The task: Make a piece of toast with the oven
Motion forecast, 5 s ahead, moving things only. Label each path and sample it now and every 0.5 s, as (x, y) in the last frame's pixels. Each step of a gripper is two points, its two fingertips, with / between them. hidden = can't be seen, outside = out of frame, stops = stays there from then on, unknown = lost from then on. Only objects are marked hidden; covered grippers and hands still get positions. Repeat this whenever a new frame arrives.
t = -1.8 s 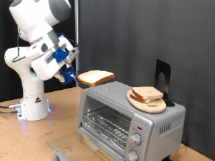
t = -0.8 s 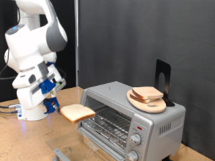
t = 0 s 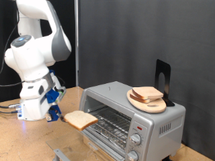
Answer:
slice of white bread: (81, 120) (98, 121) (106, 122) (107, 123) (107, 123) (110, 121) (111, 121) stops
spatula with blue grip block: (58, 114) (77, 114) (83, 114) (76, 115) (76, 116) (81, 115) (76, 114) (70, 113) (67, 109) (67, 100) (68, 91)
gripper: (51, 118)/(56, 110) (69, 118)/(72, 110) (78, 118)/(79, 110) (68, 119)/(69, 111) (68, 120)/(70, 112) (77, 118)/(78, 110) (78, 117)/(78, 110) (65, 119)/(66, 111) (60, 115)/(63, 107) (58, 106)/(61, 98) (56, 92)/(59, 85)

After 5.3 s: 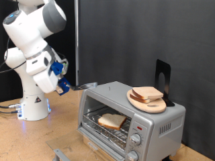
spatula with blue grip block: (68, 86) (88, 77) (101, 75) (113, 74) (117, 77) (115, 81) (114, 84) stops
gripper: (62, 91)/(64, 83) (84, 81)/(84, 75) (103, 74)/(101, 69) (114, 72)/(111, 67) (113, 84)/(111, 78) (113, 89)/(110, 82) (116, 86)/(112, 79) (116, 75)/(111, 68) (104, 72)/(99, 64) (84, 72)/(80, 63) (69, 72)/(65, 63)

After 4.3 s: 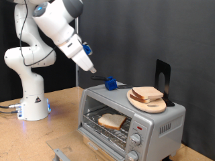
gripper: (94, 71)/(89, 63) (71, 72)/(67, 63) (70, 73)/(70, 61) (59, 79)/(64, 64) (50, 86)/(59, 67) (38, 105)/(49, 87) (35, 108)/(47, 89) (29, 125)/(43, 106) (17, 136)/(31, 117) (13, 149)/(29, 131) (35, 153)/(48, 135)

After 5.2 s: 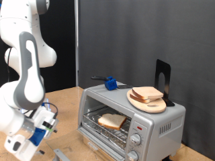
glass oven door with grey handle: (82, 152) (85, 144) (89, 137) (94, 130) (101, 125) (105, 122) stops
gripper: (43, 152)/(54, 133) (57, 145)/(66, 127) (62, 125)/(66, 105) (72, 110)/(74, 90) (85, 100)/(88, 81) (84, 92)/(88, 74) (70, 91)/(75, 72) (68, 83)/(71, 64) (68, 91)/(74, 71) (70, 92)/(79, 71) (76, 98)/(86, 76)

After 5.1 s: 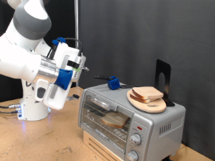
gripper: (78, 97)/(87, 74) (89, 108)/(97, 84) (92, 112)/(99, 88) (104, 136)/(116, 112) outside/(118, 137) outside outside/(121, 160) outside/(133, 160) outside/(134, 153) outside/(134, 151) (132, 160)/(133, 154)

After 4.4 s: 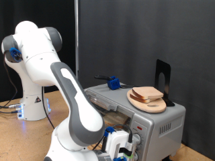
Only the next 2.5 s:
gripper: outside/(134, 150) outside/(134, 152) (132, 160)/(133, 157) stops

